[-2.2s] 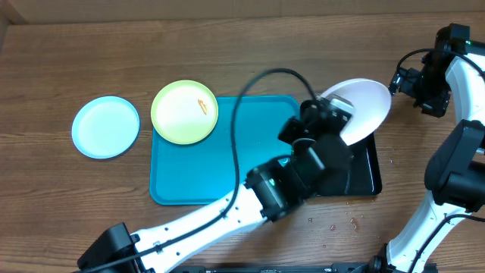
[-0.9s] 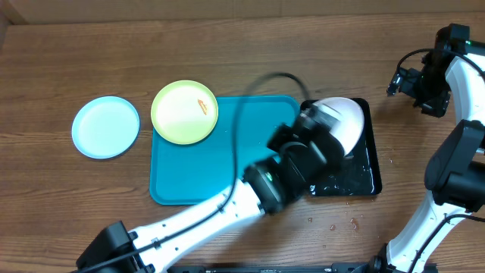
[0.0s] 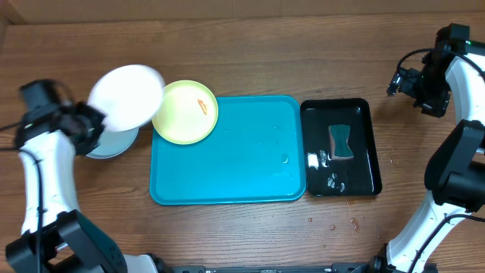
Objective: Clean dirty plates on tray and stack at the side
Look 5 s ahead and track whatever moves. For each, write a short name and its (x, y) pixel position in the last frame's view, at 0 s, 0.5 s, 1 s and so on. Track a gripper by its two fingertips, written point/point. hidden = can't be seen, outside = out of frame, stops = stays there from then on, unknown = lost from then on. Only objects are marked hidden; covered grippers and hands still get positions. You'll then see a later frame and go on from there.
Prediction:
white plate: (126, 98) (89, 116) (92, 123) (103, 119) (104, 123) (105, 127) stops
yellow plate: (184, 112) (184, 112) (184, 112) (184, 112) (184, 112) (184, 112) (184, 112) (184, 112) (184, 112) (185, 112) (193, 117)
robot's left gripper: (101, 125)/(101, 125) (64, 146)/(64, 146) (71, 150)/(71, 150) (82, 144)/(82, 144) (82, 145)/(82, 145) (81, 151)/(91, 134) (112, 104)/(122, 95) (142, 110)/(152, 104) (149, 118)/(157, 114) (151, 119)/(155, 117) (162, 125)/(162, 125)

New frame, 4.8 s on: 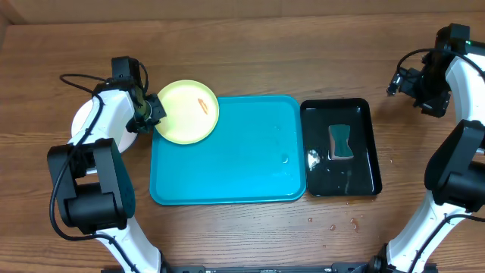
yellow plate: (186, 111) (201, 123) (247, 146) (253, 148) (258, 150) stops
robot's left gripper: (154, 121)/(155, 120) (171, 136)/(172, 136) (213, 149)/(213, 149) (222, 151)/(225, 150) (221, 150)/(225, 149) (226, 151)/(227, 151) stops
robot's right gripper: (389, 95)/(422, 111) (389, 95)/(422, 111) (389, 95)/(422, 111) (389, 95)/(422, 111) (382, 98)/(413, 115) (375, 115)/(400, 130) (340, 131)/(365, 137) (333, 142)/(356, 143) (334, 144)/(349, 145) stops

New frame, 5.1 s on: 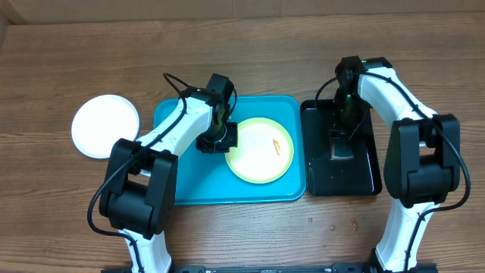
yellow plate: (260, 150) (260, 150) (260, 150) (259, 149) (259, 149) (250, 149) (245, 147) (246, 145) stops
green sponge: (340, 142) (342, 146) (342, 146) (346, 141) (350, 135) (351, 136) (336, 140) (338, 138) (306, 123) (270, 133) (270, 139)
robot's left gripper: (225, 151)/(227, 151) (226, 150)/(228, 150) (226, 150)/(227, 150) (223, 150)/(230, 149) (226, 150)/(226, 150) (216, 152)/(216, 152) (211, 149)/(211, 149) (214, 144)/(214, 144) stops
robot's right gripper: (334, 144)/(347, 144) (336, 149)/(347, 150) (335, 146)/(347, 147) (340, 148)/(340, 148) (348, 129)/(349, 129) (349, 133)/(349, 133) (334, 136)/(334, 136) (337, 139)/(337, 139) (308, 120)/(308, 120) (262, 131)/(262, 131) (270, 136)/(270, 136)

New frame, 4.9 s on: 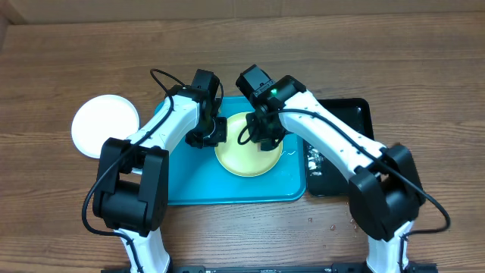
green sponge: (269, 138) (273, 141) (276, 140) (276, 140) (260, 140) (261, 138) (323, 130) (342, 139) stops
robot's right gripper: (267, 135)/(268, 135) (272, 140)/(272, 140) (276, 140)/(276, 140) (272, 141)/(272, 141) (259, 145)/(259, 145) (257, 131)/(257, 131) (331, 127)/(331, 127) (345, 139)/(345, 139) (341, 140)/(350, 140) (345, 110)/(370, 112) (406, 104)/(443, 120)

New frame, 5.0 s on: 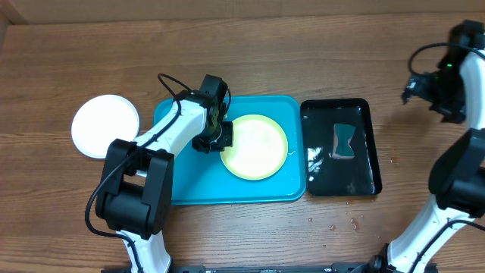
yellow plate: (254, 147) (252, 105) (290, 103) (332, 99) (338, 95) (325, 100) (264, 101) (188, 92) (144, 109) (100, 125) (103, 126)
robot's left gripper: (222, 149)/(222, 149) (215, 107)/(215, 107) (261, 87)/(261, 87) (305, 90)/(305, 90) (323, 87)/(323, 87) (304, 98)/(304, 98) (229, 99)/(229, 99) (120, 111)/(120, 111) (56, 144)/(57, 144) (76, 148)/(77, 148) (82, 146)/(92, 130)
robot's right gripper: (406, 104)/(443, 120) (425, 92)/(461, 111) stops

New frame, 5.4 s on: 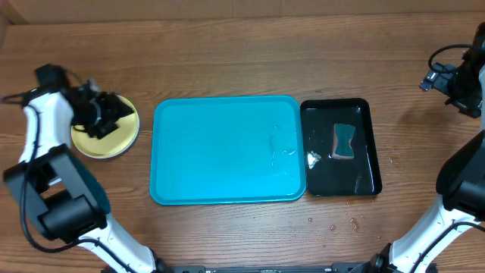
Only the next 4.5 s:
robot's left gripper: (120, 125)/(134, 110) (158, 118)/(184, 103) (162, 118)/(189, 104) stops
robot's right gripper: (425, 91)/(461, 110) (425, 91)/(461, 110) (425, 92)/(461, 110) (425, 91)/(461, 110) (427, 90)/(462, 109) (475, 54)/outside (457, 87)/outside (446, 165)/outside (376, 154)/(422, 140) (358, 151)/(396, 143)

